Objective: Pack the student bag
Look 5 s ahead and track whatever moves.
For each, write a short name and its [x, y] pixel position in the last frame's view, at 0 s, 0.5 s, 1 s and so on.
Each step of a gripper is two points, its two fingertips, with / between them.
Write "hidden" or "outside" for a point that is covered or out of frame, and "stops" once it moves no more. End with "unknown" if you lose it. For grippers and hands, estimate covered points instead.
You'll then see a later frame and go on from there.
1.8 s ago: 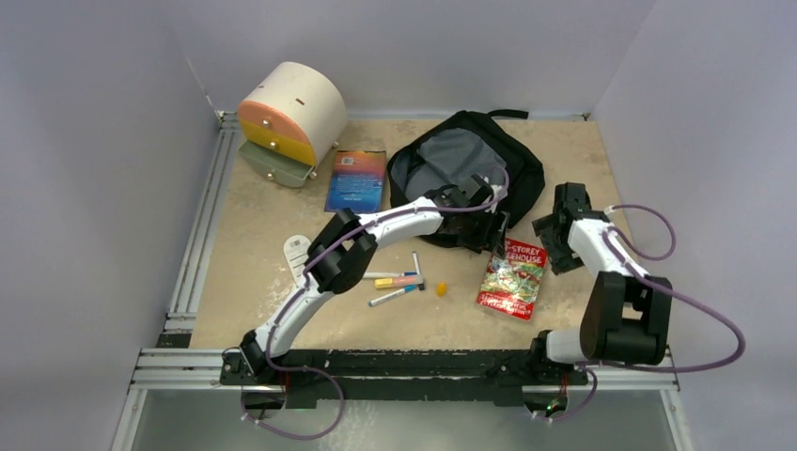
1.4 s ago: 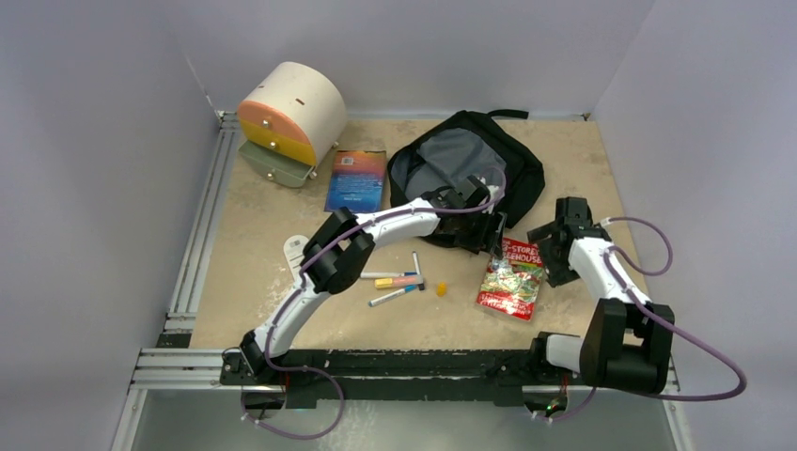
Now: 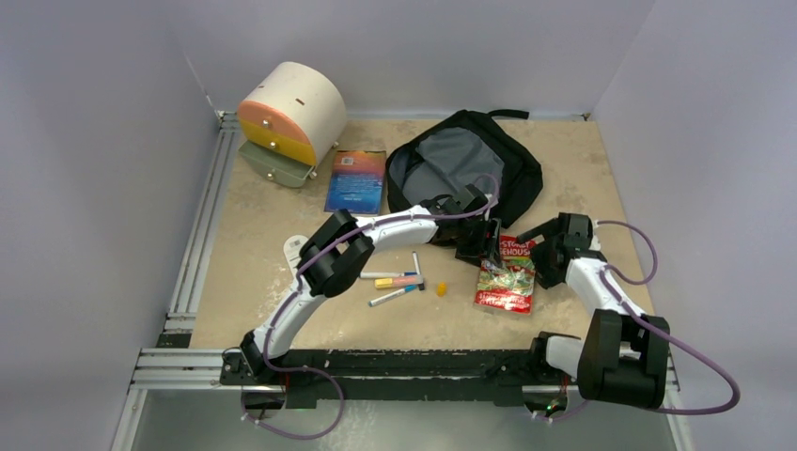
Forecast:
red paperback book: [507, 273] [508, 272] [512, 270] [514, 268] [523, 264] [502, 267] [467, 275] stops
robot's left gripper: [484, 265]/[502, 266] [485, 265]/[501, 266] [488, 264]/[504, 265] [492, 260]/[508, 260] [502, 250]/[509, 250] [521, 241]/[526, 241] [521, 243]/[526, 244] [482, 235]/[495, 237] [426, 249]/[451, 252] [435, 252]/[458, 255] [449, 255]/[471, 259]
robot's right gripper: [514, 242]/[530, 273] [514, 242]/[530, 272] [515, 237]/[531, 265] [516, 236]/[533, 264] [517, 235]/[534, 263] [513, 229]/[529, 257] [501, 232]/[514, 261] [505, 238]/[521, 267] [486, 243]/[508, 266] [476, 251]/[498, 272] [470, 246]/[488, 267]

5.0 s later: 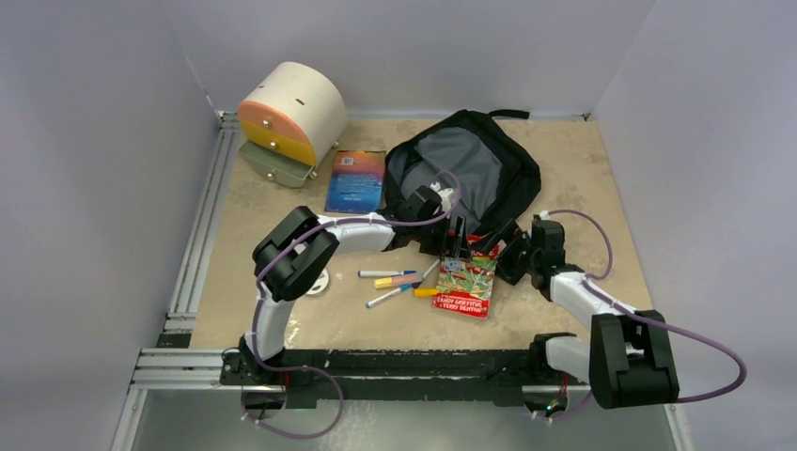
red paperback book: [467, 275] [471, 273] [475, 257] [456, 232] [401, 191] [382, 182] [383, 187] [393, 194] [400, 203] [397, 211] [404, 211]
robot's left gripper: [449, 255]/[471, 258] [460, 251]/[468, 252] [467, 247]/[471, 248] [461, 197]/[465, 198] [380, 153]/[385, 153] [366, 159]/[371, 159] [364, 162]/[369, 163] [383, 170]/[385, 175] [387, 190]/[388, 197] [392, 196]/[392, 204] [392, 184]/[393, 203]
robot's right gripper: [470, 246]/[487, 267] [473, 249]/[486, 266] [482, 248]/[500, 270] [496, 215]/[517, 236] [476, 178]/[500, 190] [443, 153]/[469, 155] [425, 165]/[452, 163] [434, 193]/[452, 162] [417, 203]/[430, 161] [401, 202]/[405, 176] [401, 201]/[402, 196]

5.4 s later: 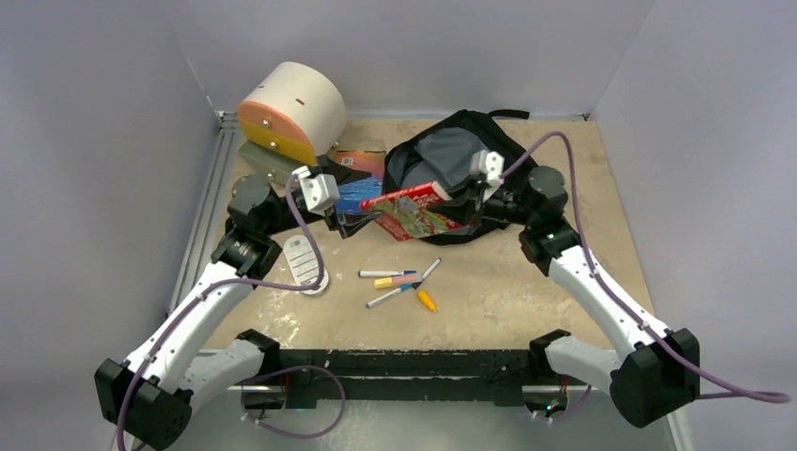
red paperback book: [411, 211] [420, 209] [422, 208] [421, 200] [418, 192] [416, 185] [387, 176] [367, 192] [363, 197] [365, 198] [377, 195]
robot's left gripper: [372, 174]/[383, 209] [358, 165]/[376, 201] [369, 179]/[379, 220] [371, 171]/[382, 209] [400, 180]/[402, 205] [405, 187]/[405, 192] [373, 177]/[377, 179] [358, 191]/[363, 191] [354, 196]/[359, 196] [355, 197]/[360, 197] [363, 194]/[368, 194]
robot's right gripper: [427, 204]/[428, 199] [443, 206]/[443, 201] [447, 196]/[446, 193] [451, 179]/[450, 174] [448, 173]/[447, 169] [448, 191]/[445, 162] [456, 143]/[484, 113] [426, 151]/[454, 137] [427, 180]/[453, 162] [442, 187]/[461, 172] [452, 174]/[452, 174]

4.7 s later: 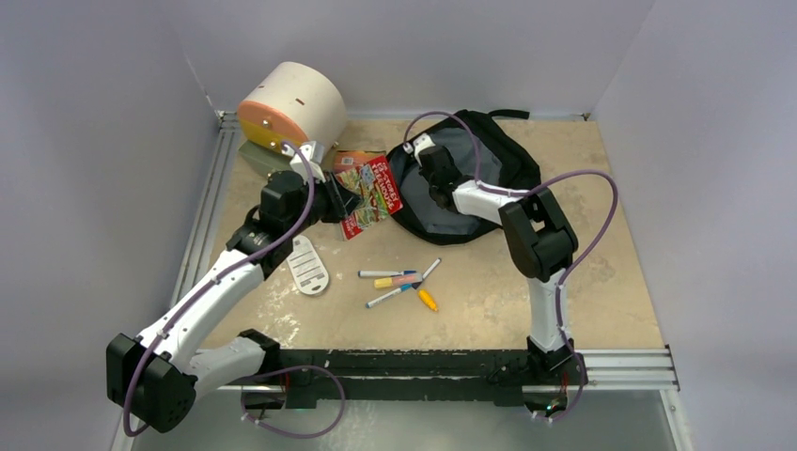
red paperback book: [366, 198] [386, 193] [408, 178] [432, 170] [457, 173] [465, 177] [468, 181] [465, 176] [492, 173] stops
black and grey backpack: [462, 177] [460, 176] [458, 176] [455, 177] [455, 178] [456, 181] [456, 183] [456, 183] [482, 182] [489, 183] [489, 183]
robot's left gripper: [356, 197]/[361, 197] [375, 193]/[379, 191] [398, 178]/[401, 176] [426, 168]/[428, 165] [455, 165]/[457, 162] [460, 175]/[470, 165] [439, 181]/[459, 170] [416, 175]/[442, 169] [366, 173]/[394, 169] [330, 180]/[361, 177] [309, 190]/[340, 185]
robot's right gripper: [449, 179]/[456, 174] [450, 163]/[450, 163] [452, 153]/[452, 153] [451, 149]/[451, 149] [451, 154]/[451, 154] [454, 157]/[454, 157] [465, 153]/[465, 153] [471, 151]/[471, 151] [504, 147]/[504, 147] [491, 141]/[509, 144] [400, 144]/[418, 149]

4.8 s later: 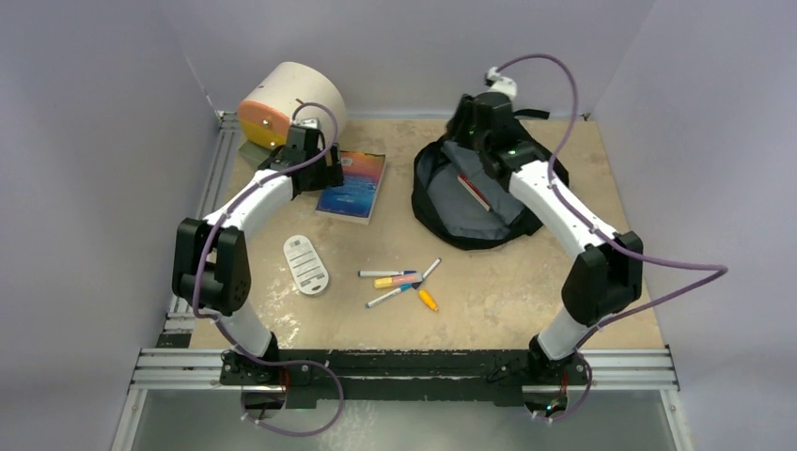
blue and orange book: [351, 186] [351, 186] [352, 186] [357, 186] [360, 191] [362, 198] [368, 199] [376, 201] stops
robot's left gripper: [309, 185]/[341, 180] [313, 191]/[344, 187] [320, 197]/[349, 193] [331, 211]/[359, 207] [337, 219]/[366, 216] [340, 224]/[368, 222] [338, 220]/[367, 222] [341, 218]/[370, 219] [340, 221]/[369, 219] [337, 230]/[366, 225] [337, 230]/[365, 225]
robot's right gripper: [447, 125]/[465, 130] [378, 180]/[394, 187] [372, 197]/[387, 203] [369, 203]/[383, 208] [385, 205]/[386, 206] [390, 210]/[390, 210] [393, 207]/[393, 207] [417, 197]/[417, 197] [409, 193]/[417, 196] [390, 182]/[409, 184] [388, 193]/[412, 194]

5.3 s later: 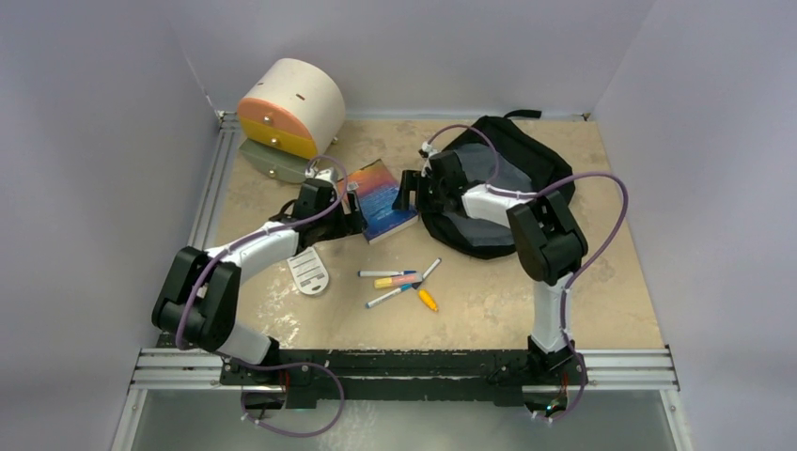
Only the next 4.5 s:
robot's left gripper: [338, 231]/[367, 225] [337, 230]/[365, 223] [340, 229]/[367, 221] [351, 231]/[375, 224] [351, 230]/[374, 223] [351, 230]/[374, 224] [355, 232]/[378, 226] stops
robot's right gripper: [393, 208]/[416, 209] [385, 218]/[404, 218] [384, 215]/[408, 219] [384, 219]/[405, 225] [380, 216]/[396, 223] [377, 215]/[394, 224] [378, 218]/[391, 233] [378, 218]/[390, 236] [383, 209]/[394, 226] [392, 212]/[395, 216]

